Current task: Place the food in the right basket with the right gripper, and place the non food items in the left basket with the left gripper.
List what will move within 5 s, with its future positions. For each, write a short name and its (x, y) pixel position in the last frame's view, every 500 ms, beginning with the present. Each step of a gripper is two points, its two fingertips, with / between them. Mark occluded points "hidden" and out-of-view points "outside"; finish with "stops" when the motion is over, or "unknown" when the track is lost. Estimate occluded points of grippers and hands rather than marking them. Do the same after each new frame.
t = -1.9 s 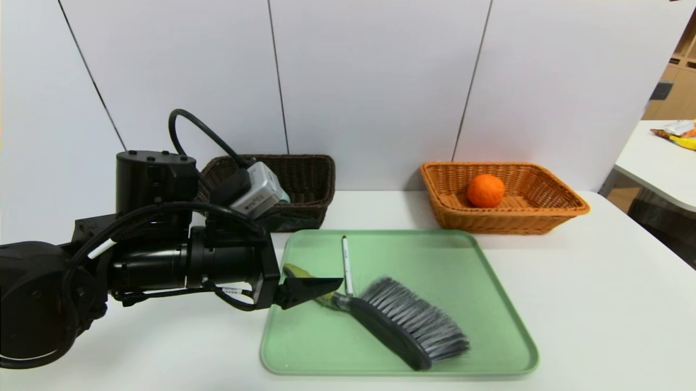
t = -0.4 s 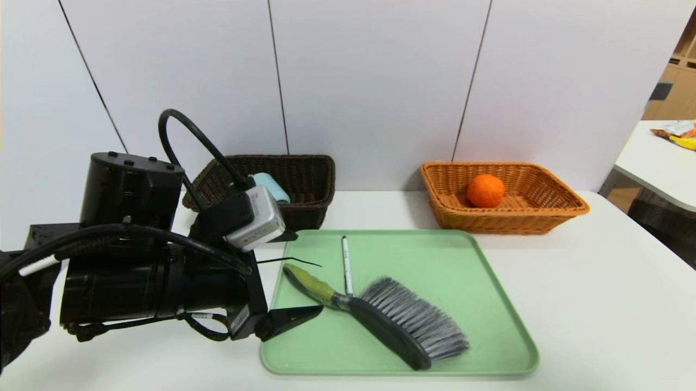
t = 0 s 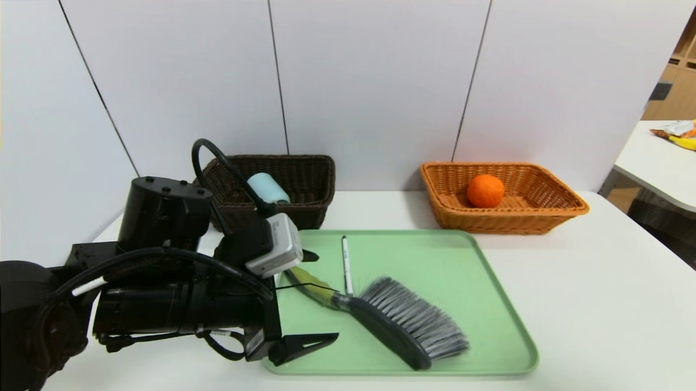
robot's left gripper: (314, 261)/(334, 333) (334, 253)/(355, 315) (327, 261)/(346, 316) (320, 267)/(338, 322) (322, 263)/(339, 318) (323, 264)/(339, 317) (321, 275)/(336, 328) (326, 270)/(341, 319) (327, 274)/(341, 323) stops

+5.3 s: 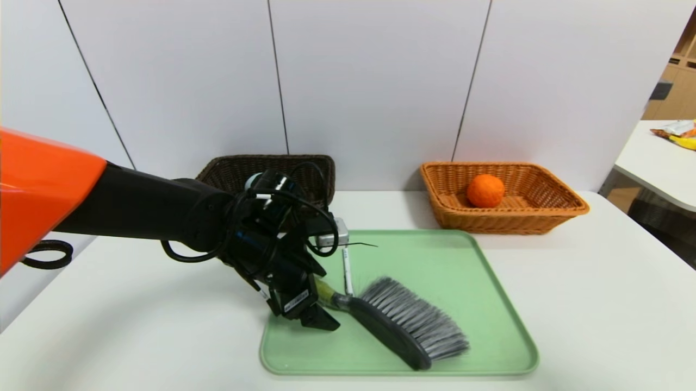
grey brush with green handle: (389, 318) (394, 319) (390, 308) (384, 293) (378, 279) (373, 278) (372, 268) (367, 236) (352, 192) (322, 168) (278, 162)
robot's left gripper: (324, 275)/(338, 323) (324, 285)/(334, 318) (326, 296)/(329, 308) (322, 296)/(326, 309) (324, 291)/(328, 304) (322, 291)/(326, 305) (319, 285)/(323, 299) (314, 260)/(319, 274) (302, 222)/(310, 234) (273, 193)/(281, 204) (224, 181)/(232, 190)

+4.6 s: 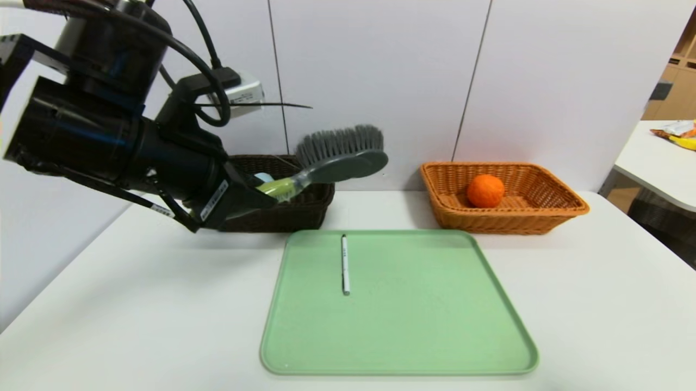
grey brush with green handle: (314, 166) (269, 161) (249, 169) (247, 179) (255, 184) (264, 186) stops
robot's left gripper: (263, 188)/(271, 199) (220, 177)/(229, 186) (209, 181)/(217, 188) (212, 186)/(220, 193) (221, 193)/(228, 201) (232, 195)/(240, 202) (235, 195)/(243, 203) (229, 187)/(250, 208) (226, 148)/(257, 173) (239, 138)/(289, 161) (298, 194)/(369, 208)

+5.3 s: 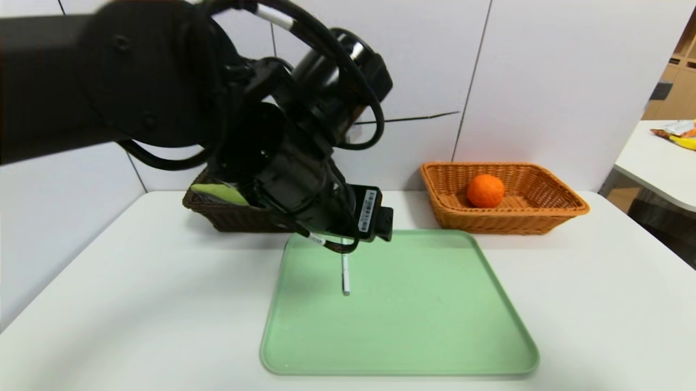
robot's left gripper: (319, 223)/(387, 234) (319, 259)/(379, 266) (323, 269)/(380, 274) (322, 264)/(376, 267) (327, 260)/(379, 263) (324, 261)/(374, 263) stops

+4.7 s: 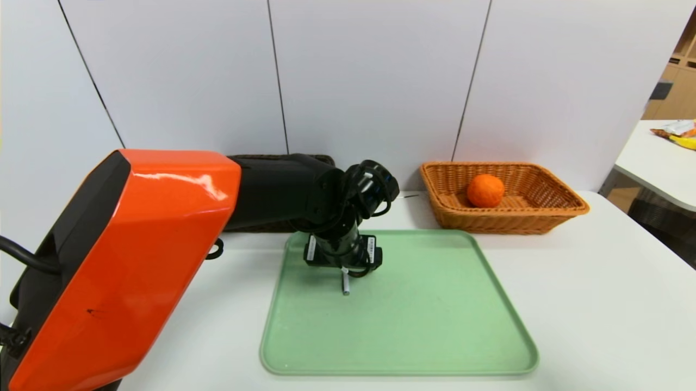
white pen: (345, 264) (345, 264) (342, 264) (343, 264) (365, 248) (338, 181) (287, 164) (240, 152) (233, 162) (230, 172) (231, 180)
robot's left gripper: (323, 262)/(372, 265) (332, 263)/(363, 265) (342, 262)/(344, 263) (344, 262)/(346, 262) (371, 242)/(373, 242) (338, 178)/(340, 178) (269, 145)/(270, 144) (240, 153)/(242, 152) (227, 164)/(228, 164) (231, 173)/(232, 173) (222, 179)/(244, 175)

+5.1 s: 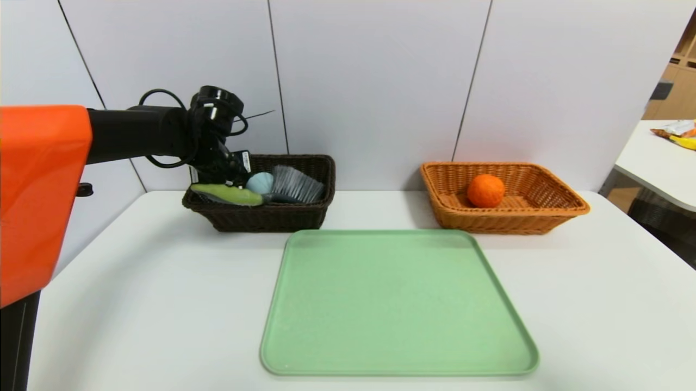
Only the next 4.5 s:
robot's left gripper: (219, 179)/(246, 174) (190, 126)/(236, 122) (66, 132)/(137, 152) outside outside outside outside outside outside outside

